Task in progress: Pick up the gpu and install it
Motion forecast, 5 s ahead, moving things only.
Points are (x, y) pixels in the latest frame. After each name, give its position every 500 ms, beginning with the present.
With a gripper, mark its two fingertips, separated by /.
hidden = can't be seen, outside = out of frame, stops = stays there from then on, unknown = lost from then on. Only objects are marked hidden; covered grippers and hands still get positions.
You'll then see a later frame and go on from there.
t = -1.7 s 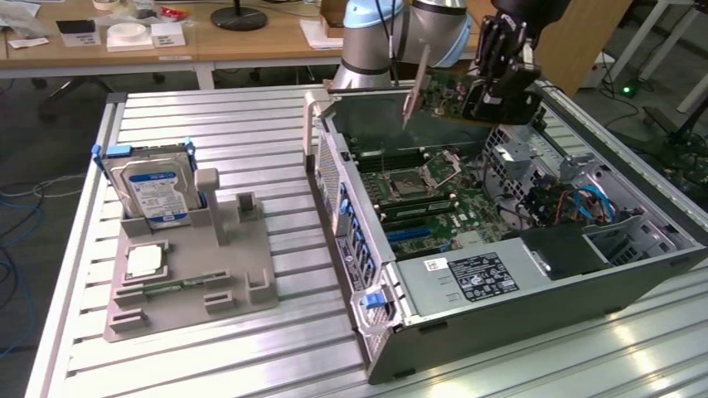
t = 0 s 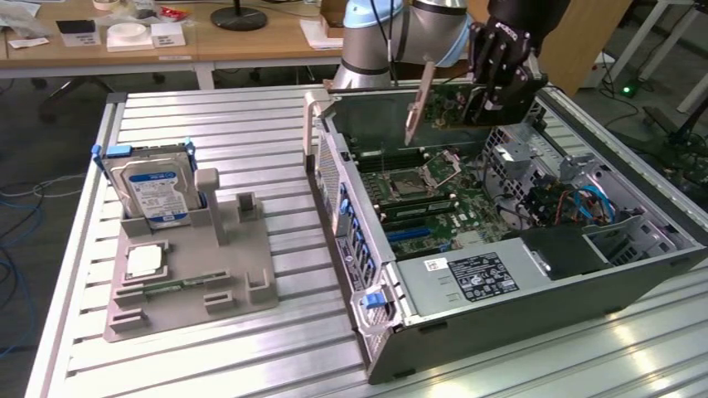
green graphics card: (472, 103) (472, 103) (472, 103) (472, 106) (470, 111) (470, 115) (470, 118) (468, 119) (467, 121) (466, 123) (464, 126)
gripper: (472, 114)/(478, 122) (472, 114)/(478, 122) (472, 114)/(478, 122) (471, 116)/(477, 124) (469, 120)/(475, 129) (471, 123)/(477, 131) (470, 126)/(476, 135) (470, 129)/(476, 138) stops

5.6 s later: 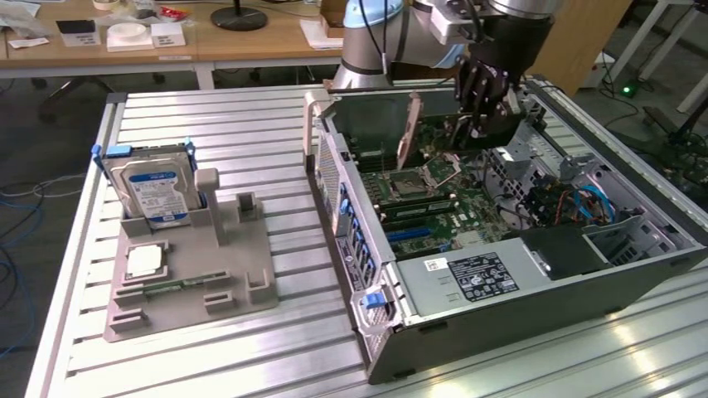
green graphics card: (458, 133) (456, 137) (454, 141) (451, 144) (449, 147) (446, 151) (444, 154) (441, 157) (438, 160) (435, 164) (432, 169)
gripper: (461, 139)/(466, 148) (460, 142)/(465, 151) (455, 148)/(461, 156) (453, 153)/(457, 162) (449, 155)/(454, 164) (448, 158)/(453, 167) (446, 160)/(451, 169) (443, 163)/(448, 172) (443, 166)/(448, 175) (439, 170)/(443, 179) (434, 175)/(439, 185)

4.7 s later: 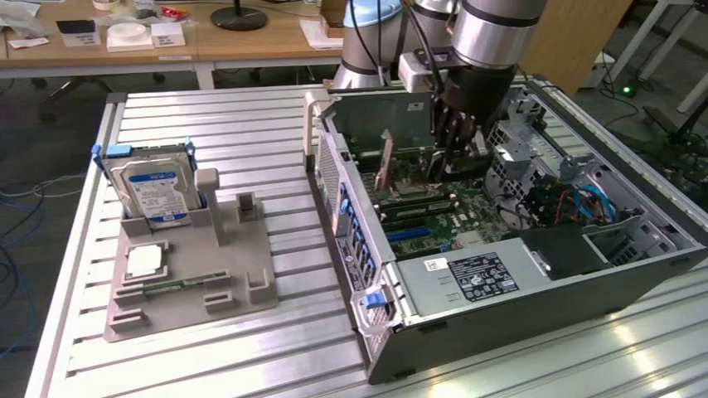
green graphics card: (434, 166) (430, 171) (428, 174) (427, 177) (426, 181) (425, 184) (424, 187) (422, 192) (421, 195) stops
gripper: (437, 172)/(442, 181) (433, 177)/(438, 186) (432, 180)/(436, 190) (430, 183)/(435, 192) (430, 186)/(434, 196) (429, 189)/(434, 199) (428, 193)/(433, 202) (426, 197)/(430, 207) (424, 201)/(428, 210) stops

